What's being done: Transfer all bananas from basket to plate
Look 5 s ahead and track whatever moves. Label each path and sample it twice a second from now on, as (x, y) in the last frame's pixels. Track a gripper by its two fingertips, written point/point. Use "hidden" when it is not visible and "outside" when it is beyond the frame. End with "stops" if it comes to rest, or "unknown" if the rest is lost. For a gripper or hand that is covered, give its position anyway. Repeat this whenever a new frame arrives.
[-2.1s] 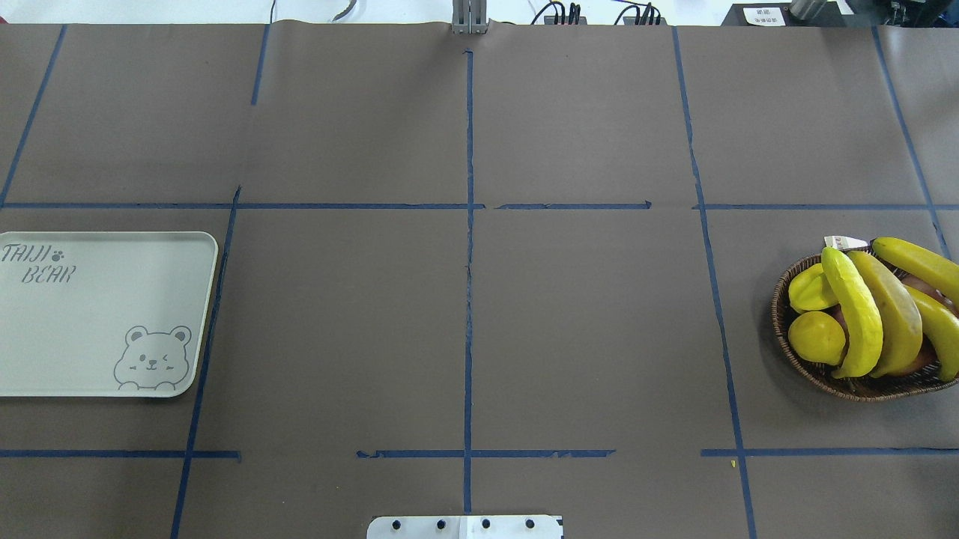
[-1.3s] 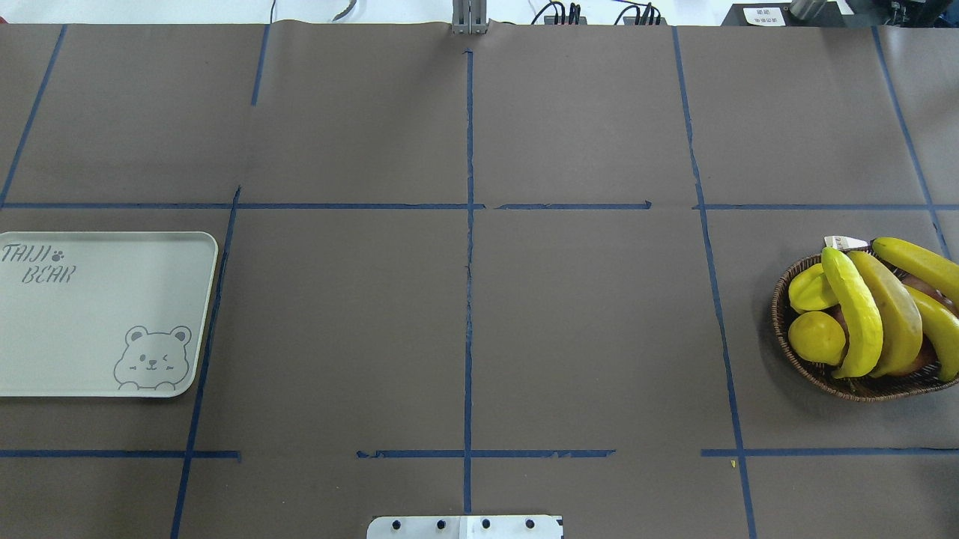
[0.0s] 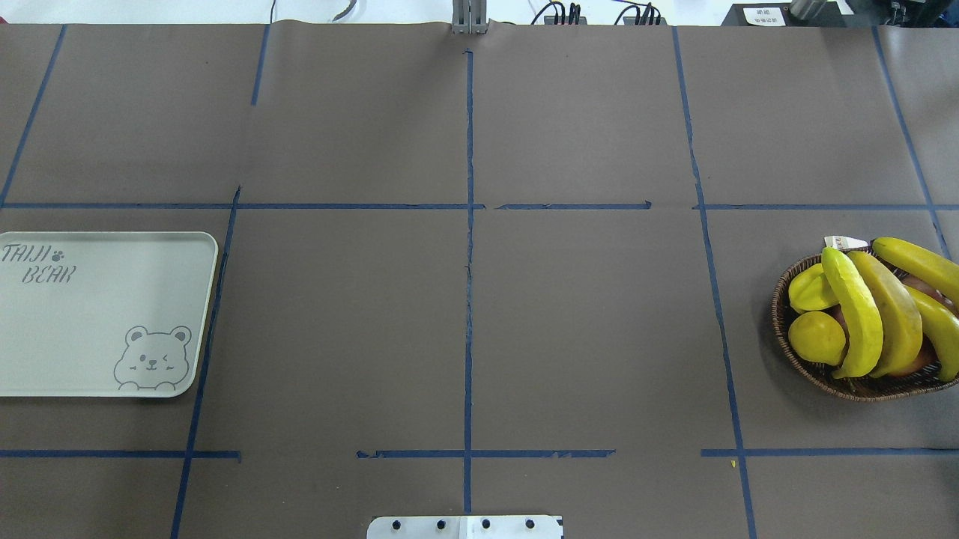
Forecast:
yellow banana: (923, 266) (923, 266) (923, 266) (923, 266) (925, 262) (930, 243) (921, 208) (863, 184) (772, 173) (659, 185) (574, 191)
robot's left gripper: outside outside outside outside outside outside outside outside outside/(12, 205) (71, 197)/(118, 190) (183, 184)/(224, 154)
robot's right gripper: outside outside outside outside outside outside (944, 244)/(957, 229) (876, 219)/(889, 206) (752, 214)/(767, 206) (655, 226)/(672, 221) (560, 232)/(579, 230)

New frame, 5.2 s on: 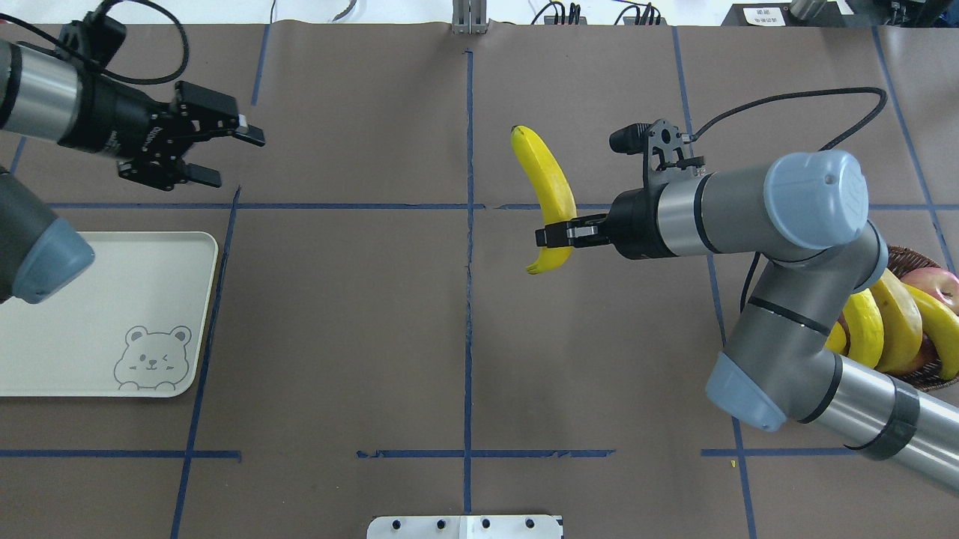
yellow banana: (550, 193) (509, 203) (469, 213) (447, 226) (444, 242) (442, 257) (442, 262) (436, 265) (416, 265) (366, 268) (228, 292)
robot's left gripper: (219, 181)/(260, 145) (337, 206)/(378, 161) (392, 220)/(433, 172) (417, 231)/(459, 184) (419, 233)/(458, 191) (426, 235)/(457, 204) (434, 235)/(454, 215) (436, 233)/(452, 219) (431, 234)/(446, 220) (363, 232)/(379, 218) (233, 268)/(253, 259)
robot's right gripper: (541, 238)/(560, 235) (487, 248)/(507, 247) (444, 255)/(465, 254) (429, 264)/(451, 263) (430, 282)/(452, 280) (429, 293)/(451, 290) (429, 294)/(451, 291) (429, 293)/(463, 289) (428, 290)/(486, 285) (490, 261)/(552, 263) (606, 258)/(669, 249)

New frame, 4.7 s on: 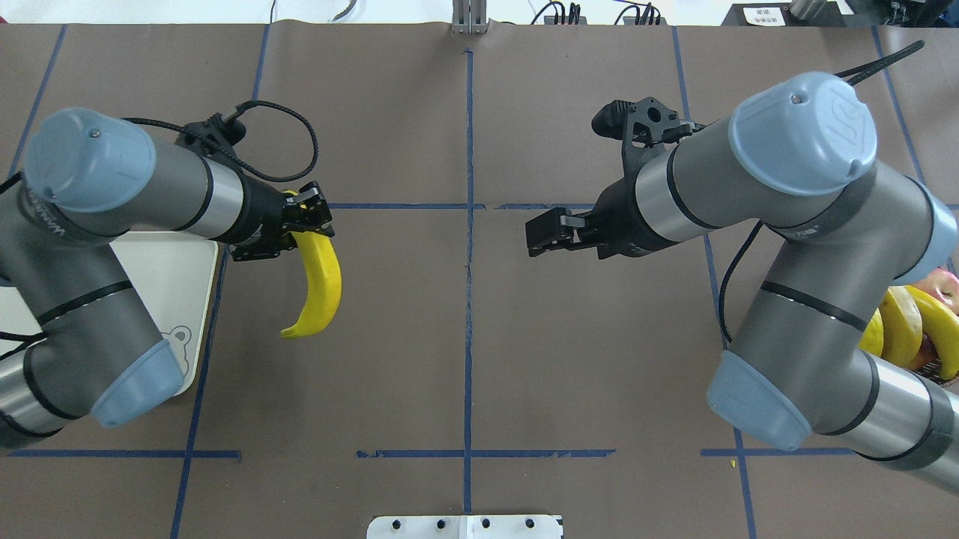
yellow banana: (318, 273) (148, 309) (24, 309) (6, 311) (7, 315) (12, 307) (16, 297) stops
robot's left gripper: (309, 244)/(326, 233) (151, 283)/(174, 275) (14, 278)/(39, 273) (1, 282)/(23, 273) outside/(17, 280) (4, 282)/(23, 271) outside/(12, 242) outside/(11, 195) outside/(30, 174) outside/(36, 178) outside/(38, 180)
robot's right gripper: (538, 251)/(601, 252) (684, 259)/(744, 240) (819, 259)/(871, 231) (845, 261)/(896, 232) (846, 261)/(897, 232) (845, 261)/(897, 232) (845, 261)/(897, 232) (872, 268)/(926, 241) (921, 298)/outside (868, 308)/(927, 297) (842, 334)/(897, 324)

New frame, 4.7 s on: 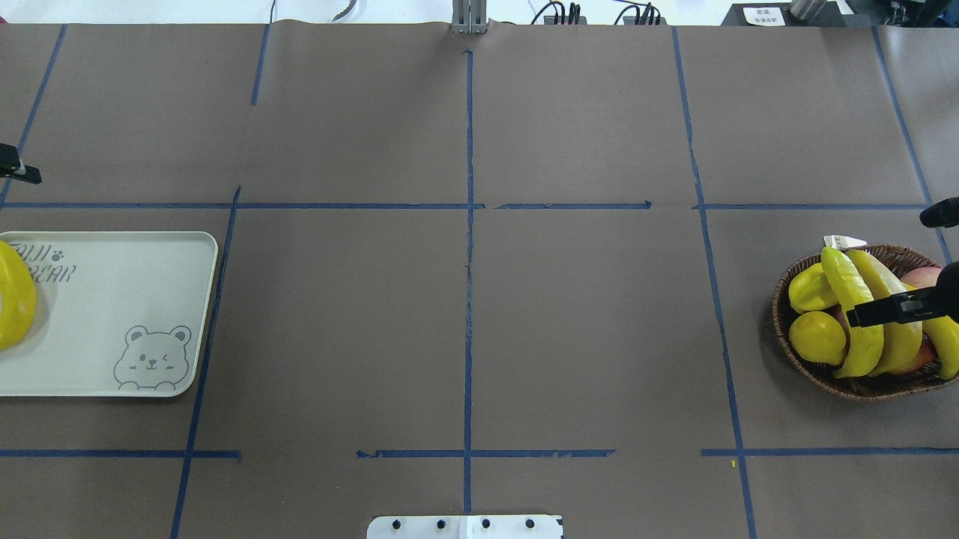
bright yellow banana: (856, 311) (856, 311) (856, 311) (856, 311) (850, 312) (841, 309) (811, 287) (752, 270) (625, 272) (521, 278) (469, 273)
robot's left gripper: outside/(38, 180) outside/(40, 182) outside/(42, 184) outside/(40, 186) outside/(40, 187) outside/(41, 188) (5, 210)/(54, 188) (81, 189)/(125, 168) (205, 182)/(245, 150) (294, 169)/(335, 130) (361, 187)/(404, 148)
robot's right gripper: (850, 322)/(907, 312) (841, 341)/(893, 330) (840, 346)/(887, 336) (841, 348)/(876, 340) (843, 345)/(867, 340) (838, 342)/(861, 336) (821, 327)/(844, 322) (737, 297)/(759, 296) (615, 304)/(635, 306) (481, 317)/(503, 318) (408, 311)/(432, 312)

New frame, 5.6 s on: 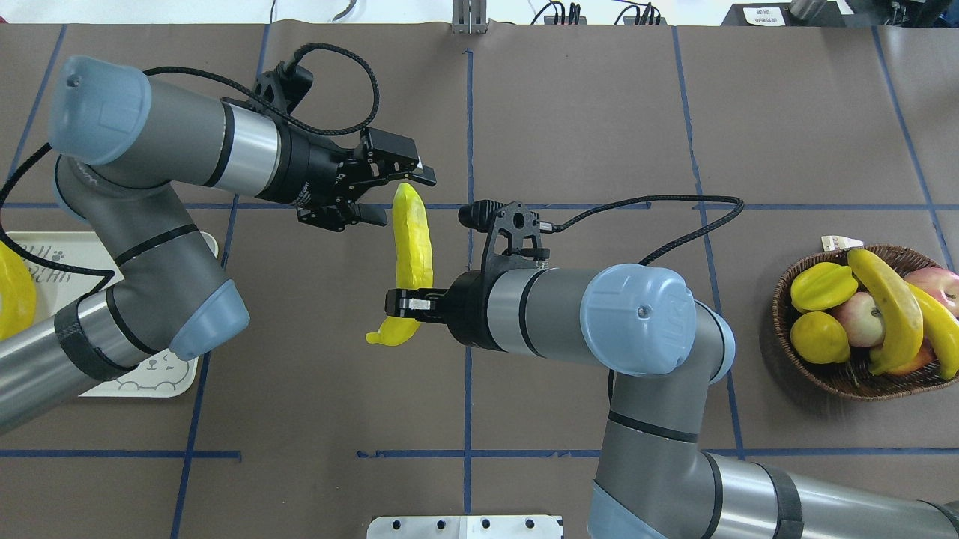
bright yellow banana: (409, 268) (408, 268) (408, 268) (408, 268) (403, 277) (397, 284) (365, 282) (306, 279) (193, 279) (115, 285) (64, 287)
robot's left gripper: (393, 224)/(437, 189) (403, 230)/(438, 202) (407, 234)/(438, 210) (412, 239)/(438, 220) (406, 243)/(423, 230) (396, 247)/(414, 234) (369, 252)/(386, 239) (310, 242)/(328, 229) (182, 245)/(202, 233) (90, 249)/(112, 238) (39, 256)/(59, 243)
robot's right gripper: (388, 302)/(413, 304) (387, 302)/(412, 303) (387, 302)/(412, 303) (388, 302)/(412, 303) (385, 298)/(421, 301) (377, 295)/(439, 299) (411, 305)/(471, 309) (511, 285)/(569, 294) (596, 280)/(657, 284) (689, 294)/(749, 286) (711, 292)/(770, 281)

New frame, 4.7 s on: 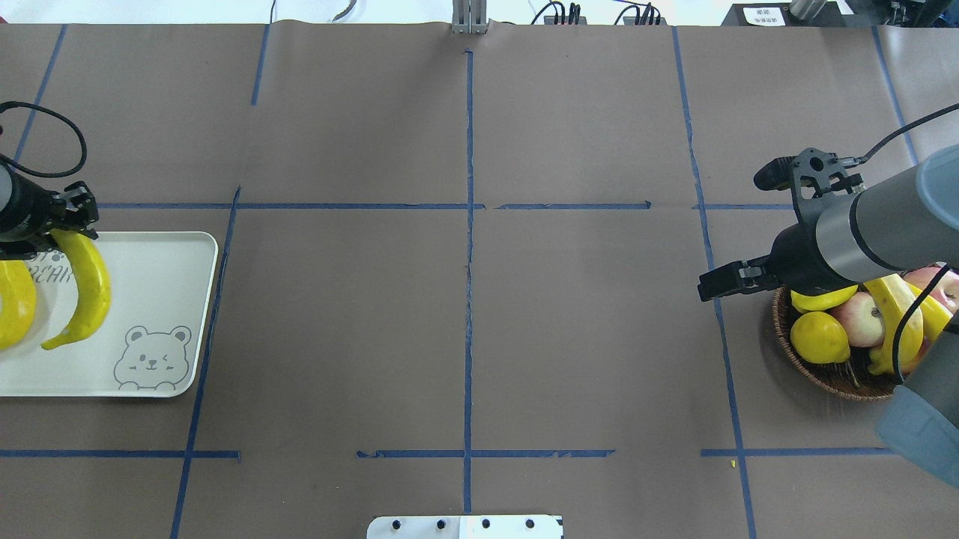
bright yellow banana: (85, 284) (45, 290) stops
robot's left gripper: (60, 249)/(81, 237) (23, 257)/(42, 244) (22, 263)/(39, 249) (9, 271)/(50, 239) (28, 248)/(73, 208) (106, 278)/(157, 249) (135, 282)/(187, 257) stops
robot's right gripper: (707, 293)/(766, 282) (710, 292)/(770, 281) (706, 290)/(765, 279) (707, 290)/(767, 279) (741, 291)/(801, 279) (825, 318)/(887, 300) (876, 327)/(939, 312) (888, 329)/(951, 319) (883, 339)/(945, 330) (877, 345)/(938, 335) (870, 348)/(922, 339)

